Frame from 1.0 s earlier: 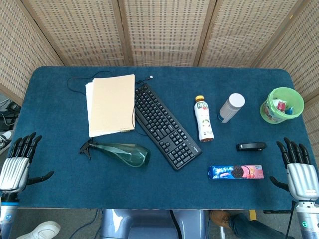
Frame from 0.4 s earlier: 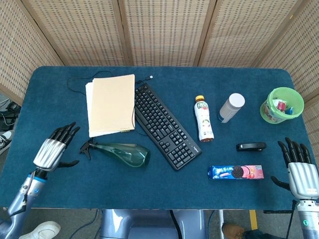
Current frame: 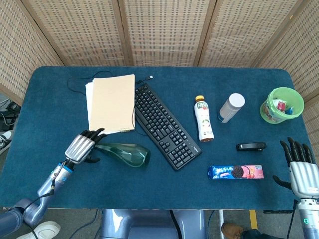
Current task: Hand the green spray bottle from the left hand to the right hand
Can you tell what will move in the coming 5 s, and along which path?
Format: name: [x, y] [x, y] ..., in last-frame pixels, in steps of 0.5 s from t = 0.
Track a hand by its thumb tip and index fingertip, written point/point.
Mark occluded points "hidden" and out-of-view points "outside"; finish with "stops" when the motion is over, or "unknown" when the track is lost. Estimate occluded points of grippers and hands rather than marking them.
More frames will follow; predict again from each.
green spray bottle: [123, 153] [123, 153] [122, 146] [141, 135] [175, 136] [183, 135] [184, 136] [185, 137] [185, 137] stops
left robot hand: [100, 159]/[107, 135] [110, 158]/[115, 139] [108, 152]/[109, 136] [125, 141]/[126, 124] [155, 141]/[160, 122] [165, 141]/[169, 121] [166, 142]/[169, 123] [168, 144]/[170, 124] [169, 144]/[171, 123] [170, 144]/[175, 115] [170, 145]/[177, 109]
right robot hand: [273, 176]/[280, 141] [273, 176]/[281, 141] [270, 177]/[276, 142] [249, 173]/[249, 137] [222, 166]/[216, 129] [205, 162]/[196, 126] [196, 155]/[190, 120] [190, 152]/[186, 117] [190, 150]/[185, 122] [192, 150]/[187, 125] [193, 150]/[189, 125]

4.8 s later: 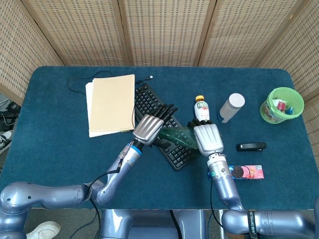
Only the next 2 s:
green spray bottle: [187, 137] [188, 136] [191, 135] [183, 133] [161, 132]
left robot hand: [170, 144]/[178, 109] [170, 145]/[176, 109] [141, 137]/[142, 98] [87, 148]/[76, 110] [54, 161]/[36, 126]
right robot hand: [193, 150]/[188, 125] [194, 149]/[190, 124] [198, 149]/[195, 123] [193, 149]/[189, 122] [173, 151]/[167, 121]

